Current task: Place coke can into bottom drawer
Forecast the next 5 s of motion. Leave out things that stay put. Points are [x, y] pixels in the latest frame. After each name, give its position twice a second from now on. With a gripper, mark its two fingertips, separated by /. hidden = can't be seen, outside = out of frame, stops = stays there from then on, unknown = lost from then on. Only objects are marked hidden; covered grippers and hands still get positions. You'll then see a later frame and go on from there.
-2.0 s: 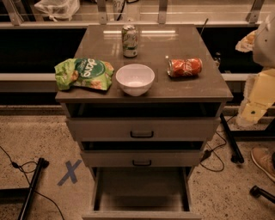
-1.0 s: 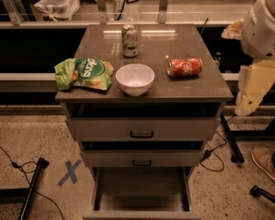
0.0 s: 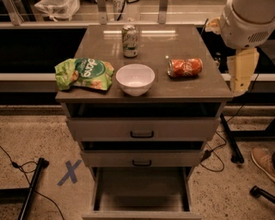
red coke can: [185, 68] [185, 68] [185, 68] [185, 68] [185, 68] [185, 68] [184, 68] [184, 69] [183, 71] [197, 73] [226, 80]
robot gripper: [206, 30]/[237, 94] [198, 33]/[228, 89] [190, 37]/[218, 86] [184, 39]/[206, 84] [183, 37]/[202, 80] [183, 49]/[195, 80] [185, 60]/[193, 82] [184, 61]/[194, 81] [183, 62]/[194, 81] [197, 63]/[210, 84] [226, 69]/[239, 96]

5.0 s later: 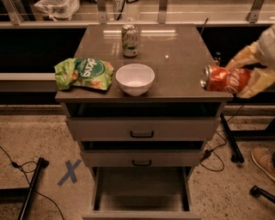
red coke can: [226, 80] [232, 91] [218, 101] [204, 125] [198, 131] [194, 146] [191, 153] [183, 163] [179, 171] [178, 176] [176, 182]
robot gripper: [226, 69]/[239, 96] [232, 80]/[244, 107] [219, 91]/[230, 119] [205, 116]/[214, 142] [199, 122]/[208, 148] [196, 137]/[201, 161] [193, 145]/[197, 167] [184, 155]/[189, 176] [180, 162]/[185, 182] [178, 167]/[183, 186] [176, 173]/[182, 192]

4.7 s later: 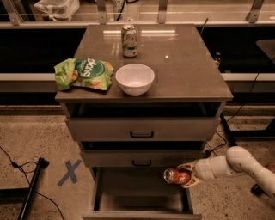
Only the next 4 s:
red coke can: [177, 177] [175, 185] [175, 186] [173, 190] [172, 191] [172, 189] [169, 192] [167, 196] [168, 197]
robot gripper: [177, 168]/[183, 186] [175, 176]/[182, 195] [175, 177]/[182, 195] [173, 182]/[180, 199] [172, 182]/[179, 199] [172, 181]/[178, 198] [171, 177]/[181, 202] [171, 174]/[185, 209] [174, 175]/[190, 214]

